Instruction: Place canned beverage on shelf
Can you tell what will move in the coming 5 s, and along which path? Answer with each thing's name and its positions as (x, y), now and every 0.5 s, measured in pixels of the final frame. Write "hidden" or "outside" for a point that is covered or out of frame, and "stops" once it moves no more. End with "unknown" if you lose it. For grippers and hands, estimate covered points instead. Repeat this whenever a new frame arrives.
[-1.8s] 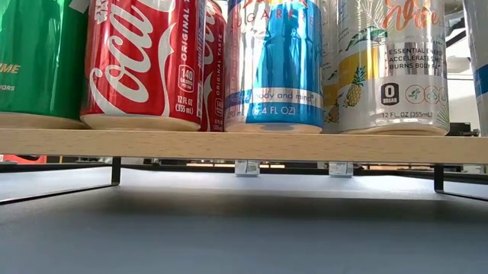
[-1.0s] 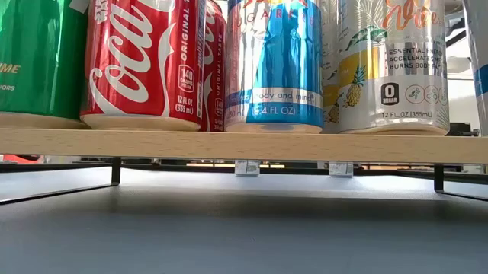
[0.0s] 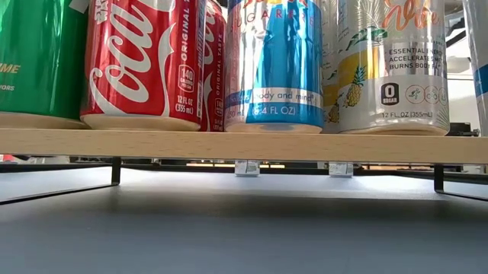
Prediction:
white and blue Celsius can: (247, 143) (247, 143) (247, 143) (247, 143) (247, 143) (247, 140) (248, 136) hidden hidden (442, 9) (432, 9)

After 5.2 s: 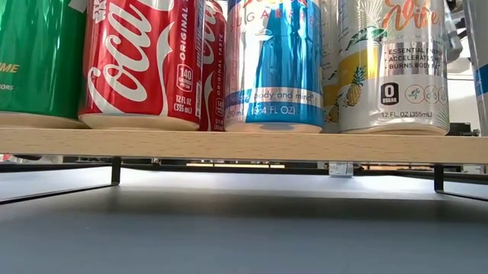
white and blue Celsius can: (429, 9) (439, 16) (450, 31) (457, 46) (459, 53) (459, 61) (459, 61) (459, 61) (459, 61) (461, 61) (465, 61)

